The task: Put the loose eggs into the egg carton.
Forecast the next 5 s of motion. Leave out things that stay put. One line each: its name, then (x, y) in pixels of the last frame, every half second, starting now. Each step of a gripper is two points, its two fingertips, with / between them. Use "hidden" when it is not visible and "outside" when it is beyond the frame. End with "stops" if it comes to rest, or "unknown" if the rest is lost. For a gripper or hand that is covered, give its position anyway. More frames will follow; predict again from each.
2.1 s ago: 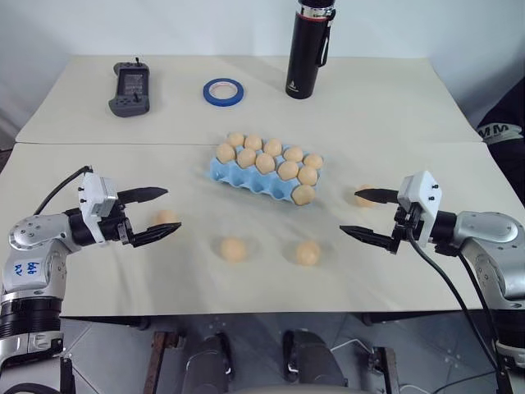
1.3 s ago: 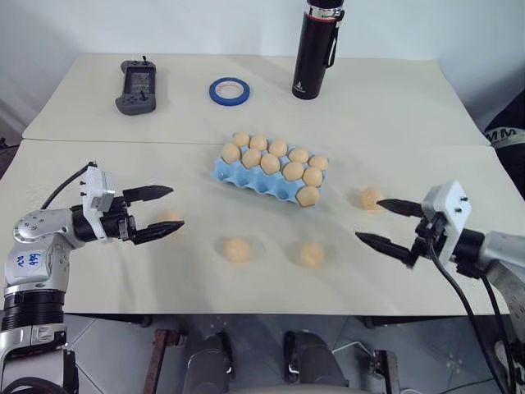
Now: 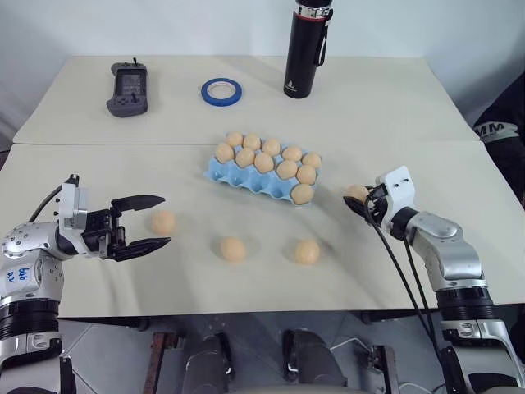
brown egg: (357, 196) (328, 154) (273, 168) (275, 176) (276, 185) (276, 186) (276, 186) (274, 186) (270, 186) (265, 186) (265, 185)
brown egg: (307, 252) (304, 251) (304, 253) (305, 254) (306, 254) (306, 252) (306, 253) (295, 216) (272, 166) (248, 169) (243, 180)
brown egg: (233, 250) (230, 249) (229, 251) (230, 251) (231, 251) (231, 250) (231, 251) (229, 251) (226, 251) stops
brown egg: (163, 222) (160, 224) (158, 226) (159, 225) (160, 225) (161, 224) (161, 225) (159, 226) (154, 227) (149, 228) (148, 228)
left gripper: (166, 199)/(171, 239) (163, 196)/(171, 235) (159, 196)/(169, 236) (154, 200)/(164, 239) (149, 204)/(159, 243) (139, 193)/(152, 233) (137, 206)/(149, 245) (138, 217)/(149, 257) (138, 218)/(149, 259) (137, 216)/(148, 258) (138, 212)/(148, 255)
right gripper: (361, 187)/(343, 197) (334, 146)/(312, 157) (283, 164)/(266, 178) (308, 191)/(294, 215) (334, 218)/(323, 252) (331, 232)/(320, 268) (302, 236)/(291, 268) (282, 201)/(270, 227) (262, 154)/(248, 174) (245, 153)/(229, 175) (251, 177)/(238, 211)

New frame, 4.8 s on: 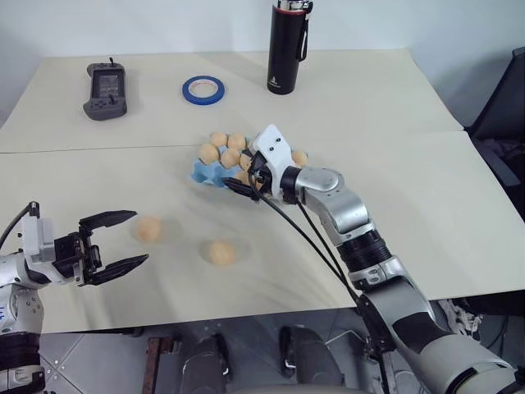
brown egg: (221, 252) (221, 252) (220, 252) (219, 249) (216, 220) (212, 168) (214, 173) (215, 177) (221, 176) stops
left gripper: (138, 213)/(149, 255) (138, 215)/(147, 257) (134, 228)/(143, 270) (131, 230)/(142, 272) (131, 229)/(143, 271) (133, 226)/(145, 268) (132, 222)/(147, 263) (105, 202)/(137, 236) (81, 217)/(127, 236) (87, 237)/(135, 248) (110, 231)/(149, 238)
right gripper: (242, 151)/(222, 180) (254, 208)/(249, 247) (229, 226)/(226, 265) (220, 234)/(214, 263) (215, 209)/(205, 232) (216, 159)/(202, 174) (216, 145)/(198, 167) (254, 150)/(240, 188) (297, 191)/(290, 229) (311, 204)/(305, 239) (312, 205)/(305, 240)

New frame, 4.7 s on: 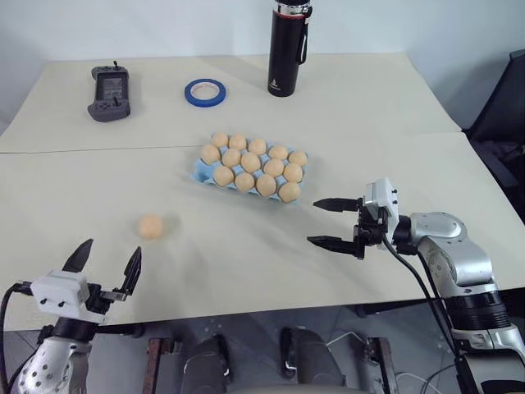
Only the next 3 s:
brown egg: (223, 176) (226, 175) (228, 175) (230, 174) stops
brown egg: (151, 227) (154, 225) (157, 224) (187, 184) (217, 150) (216, 158) (214, 165)
left gripper: (93, 238)/(140, 246) (122, 226)/(155, 232) (151, 213)/(169, 218) (183, 173)/(199, 180) (209, 142)/(225, 152) (185, 162)/(205, 179) (162, 182)/(186, 206)

